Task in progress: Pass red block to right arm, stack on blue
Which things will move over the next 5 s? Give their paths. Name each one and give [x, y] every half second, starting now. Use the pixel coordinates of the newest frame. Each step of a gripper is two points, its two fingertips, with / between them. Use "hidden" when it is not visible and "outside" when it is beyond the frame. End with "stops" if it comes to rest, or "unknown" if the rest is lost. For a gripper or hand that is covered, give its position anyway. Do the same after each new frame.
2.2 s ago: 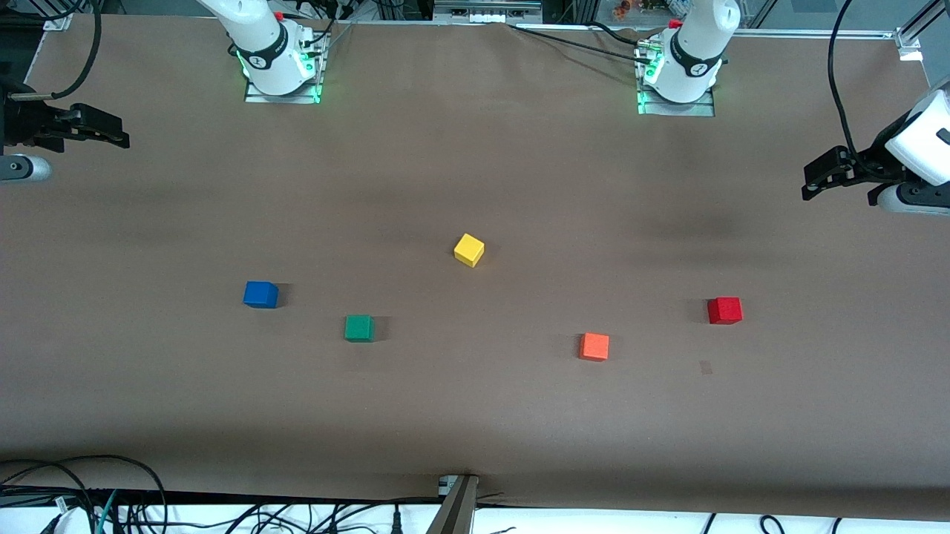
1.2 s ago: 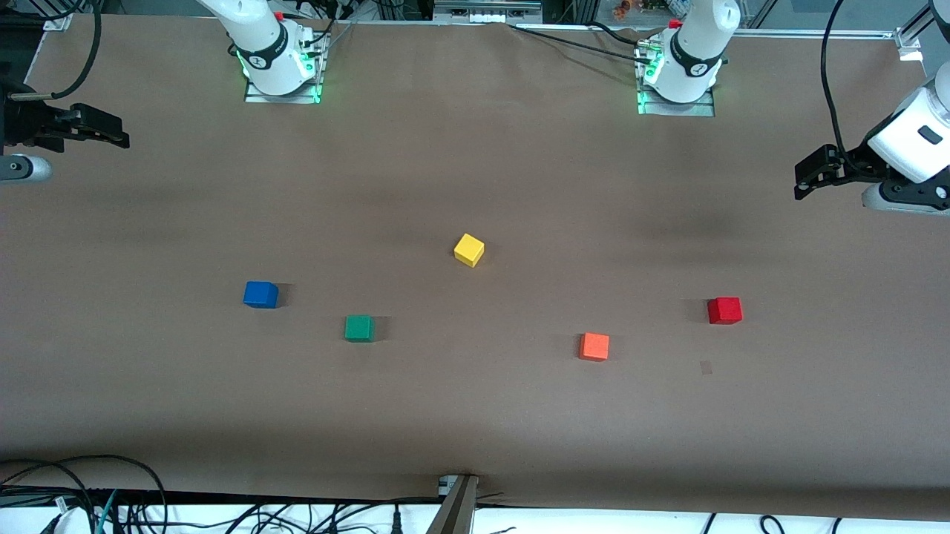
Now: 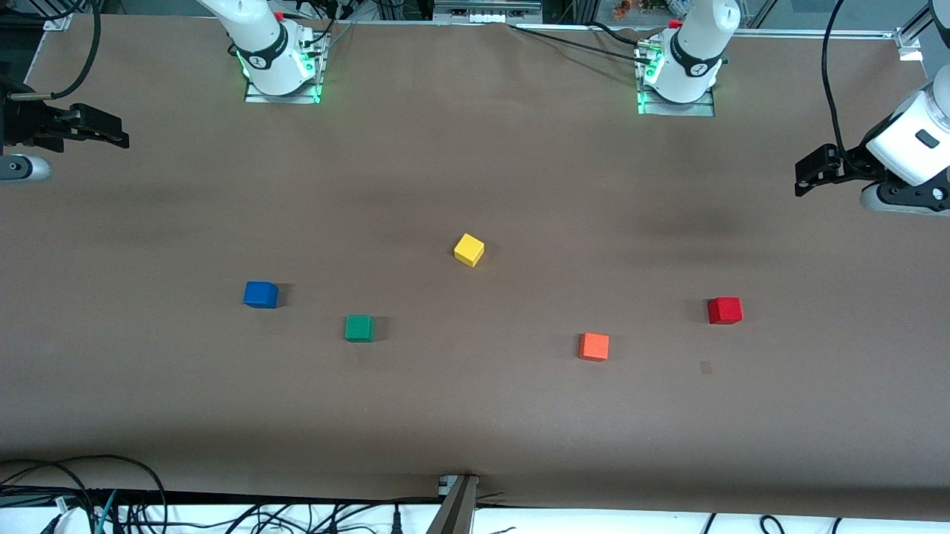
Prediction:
robot's left gripper: [797, 191]/[858, 197] [796, 190]/[856, 193] [795, 188]/[856, 191] [837, 189]/[907, 189] [945, 204]/outside outside [925, 282]/outside [865, 277]/[884, 316] [808, 276]/[816, 315] [762, 278]/[763, 318] [739, 283]/[740, 322]

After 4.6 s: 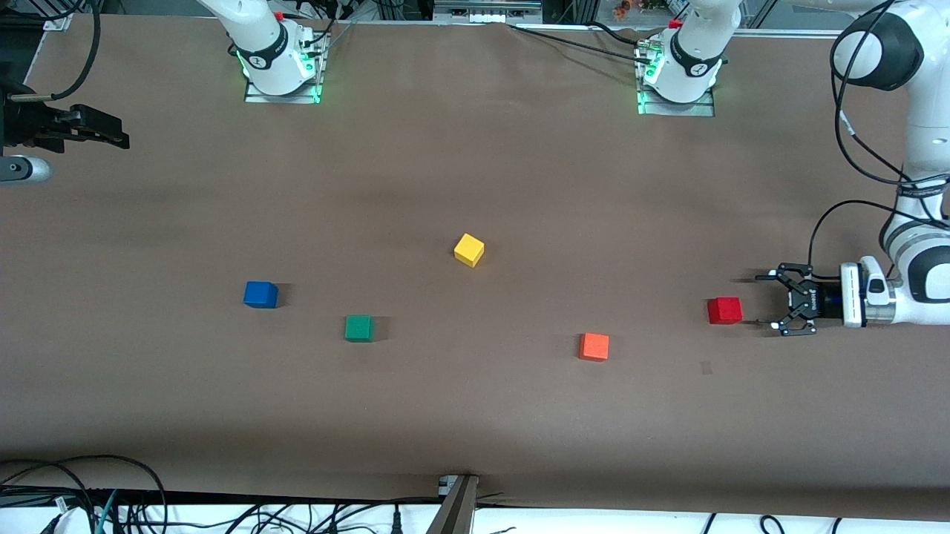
red block: [724, 310] [724, 310] [724, 309] [720, 305] [692, 295] [611, 271] [530, 261] [436, 252] [401, 246] stops
robot's left gripper: [755, 281]/[756, 320] [738, 284]/[739, 322] [729, 285]/[731, 322] [724, 294]/[725, 317] [705, 284]/[703, 307] [625, 257]/[615, 280] [535, 254]/[524, 279] [436, 242]/[428, 269] [404, 233]/[398, 261] stops
robot's right gripper: [65, 147]/[125, 143] [65, 147]/[125, 143] [66, 147]/[125, 143] [77, 151]/[134, 145] [99, 168]/[154, 160] [185, 192]/[233, 178] [278, 229]/[311, 215] [355, 250]/[385, 245] [372, 258]/[399, 258] [366, 257]/[391, 260] [368, 251]/[391, 256]

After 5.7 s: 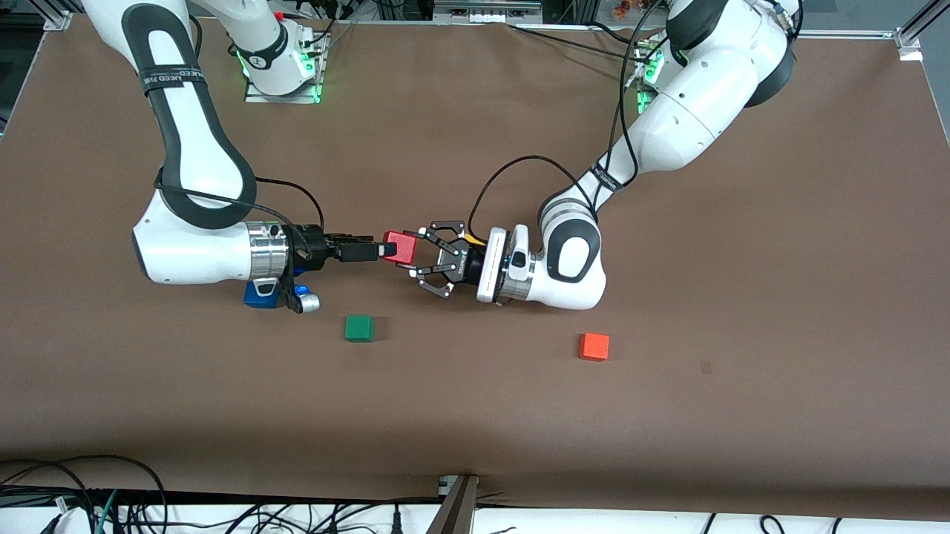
red block: [399, 248] [398, 245] [396, 244] [386, 250] [312, 272] [262, 288] [257, 291] stops
robot's left gripper: [405, 235]/[399, 263] [402, 232]/[395, 260] [401, 231]/[395, 258] [413, 234]/[405, 278] [481, 261]/[471, 308] [627, 256]/[611, 303] [734, 251]/[731, 301] [799, 229]/[827, 281] [747, 188]/[793, 228] [790, 162]/[852, 188] [794, 169]/[860, 178]
robot's right gripper: [374, 241]/[396, 247] [387, 233]/[410, 239] [398, 232]/[413, 236] [388, 240]/[404, 243] [305, 266]/[328, 263] [250, 283]/[276, 279] [238, 289]/[264, 286] stops

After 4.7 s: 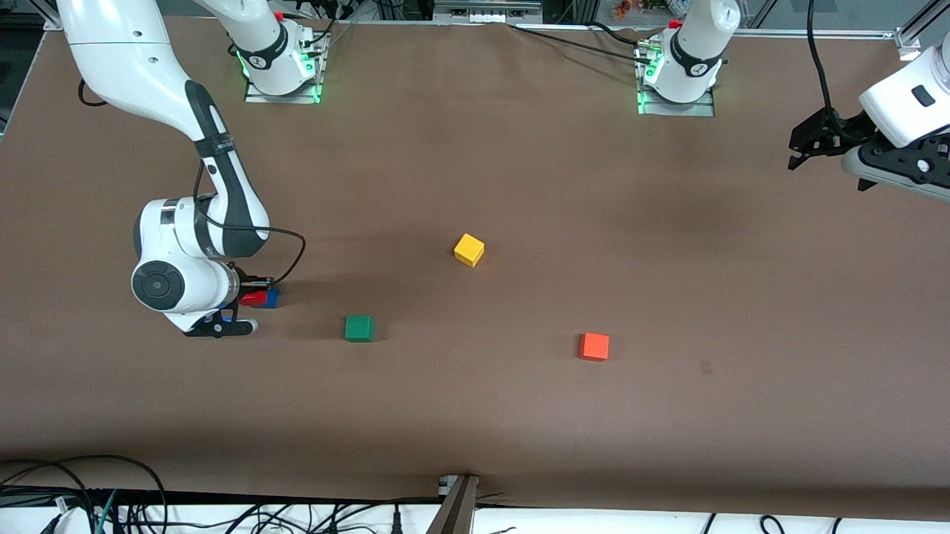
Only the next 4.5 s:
robot's left gripper: [791, 166]/[855, 185] [796, 169]/[862, 177] [795, 172]/[860, 179] [808, 174]/[873, 179] [809, 174]/[874, 179] [810, 174]/[876, 179] [816, 173]/[884, 178] [809, 172]/[874, 177] [802, 173]/[867, 179] [800, 178]/[865, 184]
robot's right gripper: [238, 285]/[265, 285] [239, 283]/[265, 284] [239, 282]/[265, 283] [223, 293]/[266, 295] [188, 294]/[237, 291] [128, 261]/[185, 253] [85, 186]/[149, 176] [68, 148]/[134, 137] [65, 129]/[128, 123] [72, 137]/[133, 132]

